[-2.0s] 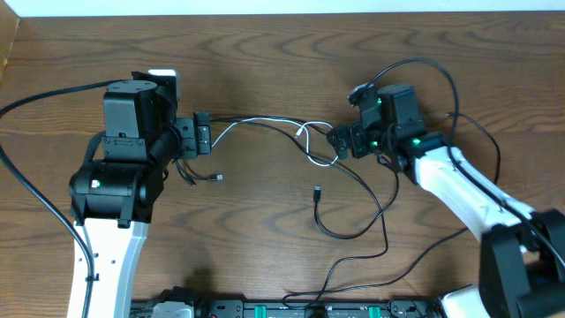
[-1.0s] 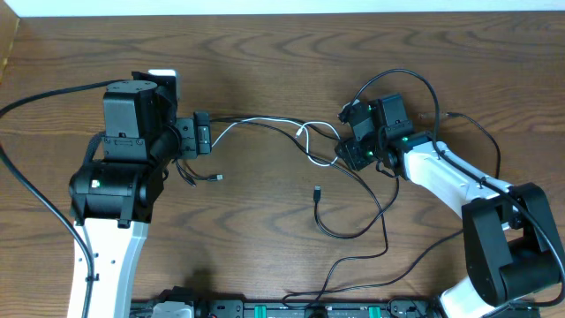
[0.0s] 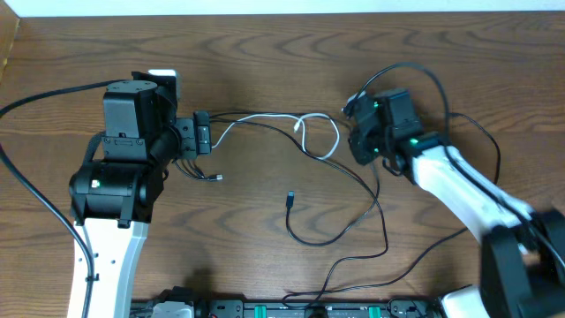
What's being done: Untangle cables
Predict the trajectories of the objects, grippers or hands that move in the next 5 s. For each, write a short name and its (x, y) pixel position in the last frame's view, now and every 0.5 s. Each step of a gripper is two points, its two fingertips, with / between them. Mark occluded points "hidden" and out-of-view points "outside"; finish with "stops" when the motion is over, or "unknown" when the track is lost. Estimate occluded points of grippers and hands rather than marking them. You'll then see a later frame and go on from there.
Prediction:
white cable: (286, 124) (244, 114) (227, 127) (224, 135) stops
short black cable: (305, 155) (364, 106) (396, 93) (393, 99) (396, 119) (384, 115) (453, 86) (525, 88) (521, 87) (521, 81) (533, 93)
robot's right gripper: (352, 133)/(352, 133) (390, 65)/(390, 65) (436, 53)/(436, 53) (432, 60)/(432, 60) (412, 73)/(412, 73) (414, 67)/(414, 67) (477, 34)/(477, 34) outside outside outside outside

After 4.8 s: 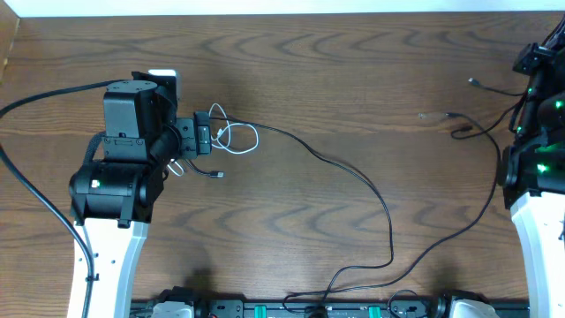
short black cable: (528, 94) (540, 92) (534, 93) (528, 96) (521, 108) (513, 117) stops
robot's right gripper: outside outside outside outside (551, 70)/outside (527, 90)/outside (543, 77)/outside (498, 88)/(540, 102) (457, 87)/(493, 97) (452, 96)/(487, 107) (452, 90)/(487, 100)

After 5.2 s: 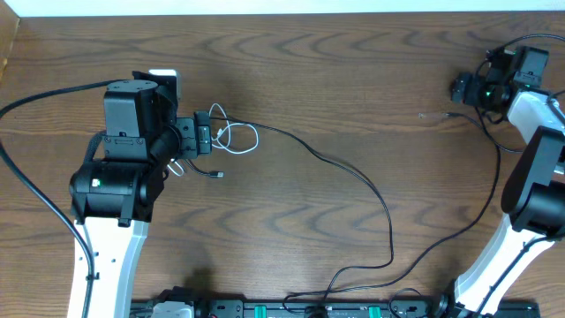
short black cable: (510, 119) (510, 119) (525, 119) (549, 132) (561, 138) (560, 133) (560, 133) hidden hidden (560, 133) (560, 133)
robot's right gripper: (453, 85)/(487, 93) (467, 80)/(472, 82) (489, 54)/(489, 54) outside outside outside (454, 95)/(491, 103) (448, 135)/(489, 143) (447, 166)/(490, 174) (452, 176)/(495, 185) (467, 166)/(511, 176)

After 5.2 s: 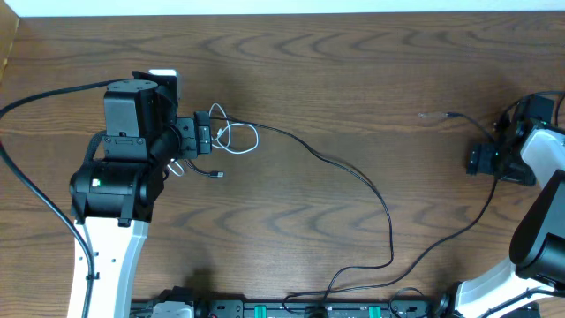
long black cable: (365, 207) (364, 207) (361, 207) (377, 204) (393, 202) (400, 203) stops
robot's right gripper: (473, 168)/(513, 177) (474, 167)/(501, 173) (485, 170)/(485, 170) (500, 170)/(500, 170) outside outside outside (521, 152)/(550, 182) (433, 140)/(467, 157) (419, 142)/(455, 156) (416, 148)/(452, 162)

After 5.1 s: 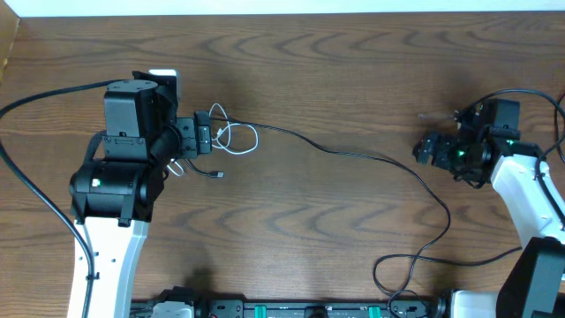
white cable: (224, 135) (224, 135) (224, 135) (224, 135) (224, 135) (224, 135) (228, 132) (284, 118) (371, 107) (402, 107) (402, 107)
long black cable: (403, 206) (403, 206) (403, 206) (403, 206) (403, 206) (402, 204) (406, 196) (442, 181) (481, 185) (488, 188) (487, 190)
robot's right gripper: (415, 150)/(451, 164) (412, 158)/(449, 172) (398, 159)/(433, 170) (372, 169)/(409, 169) (380, 166)/(419, 158) (373, 167)/(392, 155) (398, 151)/(398, 151) (524, 123)/(524, 123) outside outside (543, 132)/outside

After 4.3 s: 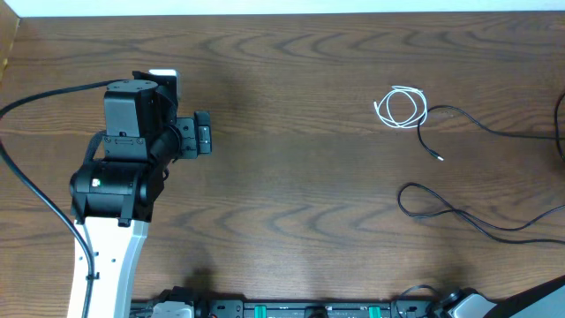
white cable: (402, 107) (402, 107) (402, 107) (402, 107) (401, 107) (401, 107) (390, 112) (392, 103) (402, 115) (384, 150) (364, 138)
long black cable: (488, 187) (487, 189) (486, 190) (486, 191) (486, 191) (486, 191) (484, 191) (482, 190) (481, 193) (477, 198) (474, 193)
robot's right gripper: outside outside (462, 108)/(498, 117) (397, 106)/(426, 102) (395, 103)/(421, 97) (401, 104)/(428, 98) (390, 108)/(404, 104) (401, 97)/(401, 97) (402, 117)/(402, 117) (372, 156)/(372, 156) (334, 165)/(334, 165)

